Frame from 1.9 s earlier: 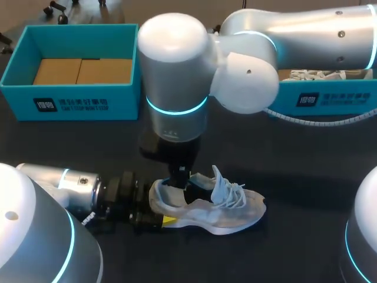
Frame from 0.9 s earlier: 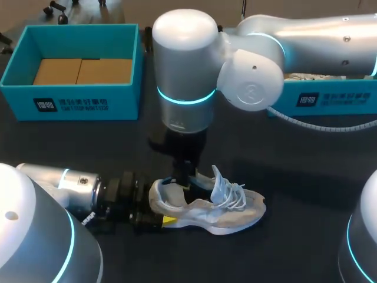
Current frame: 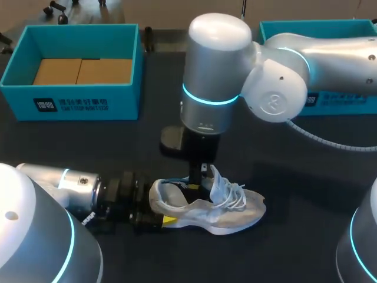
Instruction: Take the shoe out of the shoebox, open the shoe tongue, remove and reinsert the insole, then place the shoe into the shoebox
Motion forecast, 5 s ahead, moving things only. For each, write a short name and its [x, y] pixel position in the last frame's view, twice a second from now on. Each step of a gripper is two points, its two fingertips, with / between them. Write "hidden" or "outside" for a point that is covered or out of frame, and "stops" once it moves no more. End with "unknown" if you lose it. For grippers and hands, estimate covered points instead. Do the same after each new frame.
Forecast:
black insole with white logo: [210, 202] [210, 201] [207, 200] [202, 199] [197, 196] stops
robot's right gripper: [194, 188]/[194, 187] [196, 187]/[196, 186] [190, 188]/[190, 188] [183, 190]/[183, 189] [175, 188]/[175, 188] [180, 189]/[172, 183] [187, 176]/[181, 170] [191, 173]/[188, 169] [189, 173]/[187, 169] [185, 177]/[183, 174] [182, 180]/[179, 176]

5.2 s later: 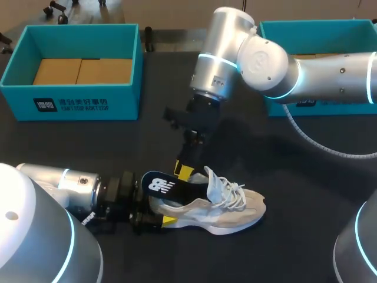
black insole with white logo: [196, 194] [196, 194] [196, 194] [196, 194] [196, 194] [196, 194] [196, 194] [196, 194] [195, 194] [194, 192] [186, 185]
robot's right gripper: [182, 181]/[179, 176] [181, 182]/[177, 178] [180, 183]/[176, 180] [177, 184]/[174, 182] [177, 185]/[172, 183] [178, 189]/[173, 186] [179, 193]/[175, 191] [178, 194]/[174, 192] [178, 197]/[175, 194] [177, 195]/[177, 194] [162, 178]/[162, 177]

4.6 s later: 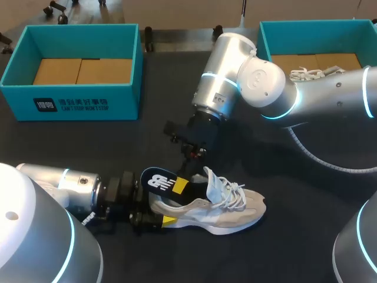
black insole with white logo: [194, 192] [184, 183] [175, 173] [168, 155] [166, 121] [171, 118] [190, 103] [196, 99] [211, 101] [227, 104] [242, 106]
robot's right gripper: [176, 194]/[176, 193] [161, 175]/[161, 175] [161, 173]/[160, 173] [152, 149]/[151, 149] [154, 114]/[153, 114] [154, 109]/[153, 109] [181, 95]/[180, 95] [187, 92]/[186, 92] [201, 96]/[201, 96] [214, 90]/[214, 89] [233, 93]/[232, 93]

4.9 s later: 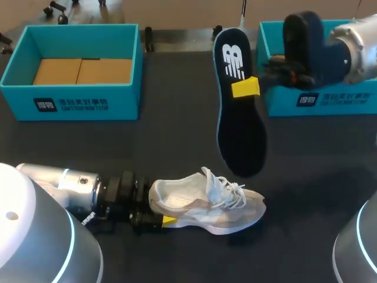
black insole with white logo: [240, 107] [250, 100] [260, 93] [265, 93] [263, 91] [260, 89] [258, 87] stops
robot's left gripper: [179, 193]/[177, 218] [179, 193]/[177, 218] [179, 193]/[177, 218] [179, 193]/[177, 218] [179, 193]/[177, 218] [179, 193]/[177, 218] [179, 193]/[177, 218] [174, 189]/[172, 216] [169, 187]/[164, 215] [154, 188]/[148, 215] [150, 183]/[142, 210]
robot's right gripper: [232, 92]/[231, 92] [245, 79]/[244, 78] [252, 73]/[251, 73] [259, 74]/[259, 74] [255, 71]/[254, 71] [253, 71]/[253, 71] [250, 67]/[250, 66] stops

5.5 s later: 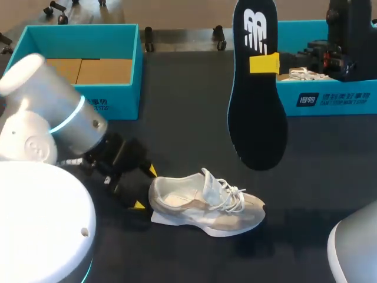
white and beige sneaker: [206, 206] [206, 206] [206, 206] [206, 206] [206, 206] [206, 206] [206, 206] [205, 203] [204, 200] [197, 202] [191, 204]
robot's left gripper: [153, 179]/[142, 207] [153, 177]/[143, 205] [156, 178]/[145, 207] [165, 165]/[153, 194] [181, 162]/[170, 191] [194, 164]/[187, 192] [197, 176]/[193, 192] [196, 186]/[196, 187] [195, 178]/[194, 180] [192, 172]/[191, 173] [192, 171]/[190, 172]

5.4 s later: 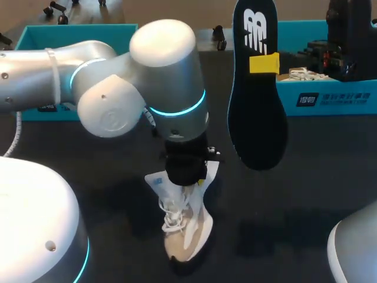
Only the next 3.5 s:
white and beige sneaker: [186, 206] [191, 204] [194, 204] [200, 204] stops
robot's left gripper: [199, 182]/[197, 182] [203, 182]/[201, 182] [201, 184]/[200, 184] [211, 186]/[210, 185] [225, 182]/[210, 182] [241, 144]/[209, 152] [223, 129]/[195, 142] [213, 111]/[193, 131]

